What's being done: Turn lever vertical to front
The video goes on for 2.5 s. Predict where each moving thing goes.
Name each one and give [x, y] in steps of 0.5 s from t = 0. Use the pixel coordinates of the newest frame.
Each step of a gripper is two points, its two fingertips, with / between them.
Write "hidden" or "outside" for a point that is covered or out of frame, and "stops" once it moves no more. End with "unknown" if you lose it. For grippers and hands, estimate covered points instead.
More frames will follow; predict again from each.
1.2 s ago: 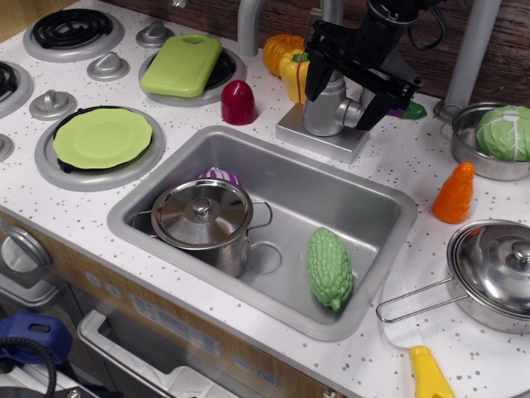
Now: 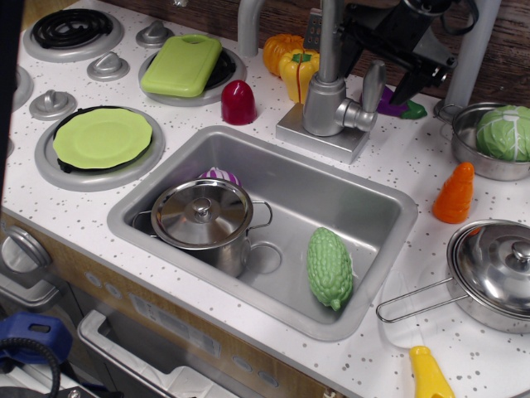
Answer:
gray faucet lever: [370, 94] [370, 94] [366, 103] [360, 115] [357, 131] [357, 131]
black robot gripper: [343, 75]/[394, 104] [352, 73]/[389, 95] [349, 90]/[381, 105] [343, 112]/[374, 123] [337, 136]/[367, 147] [337, 137]/[367, 148]

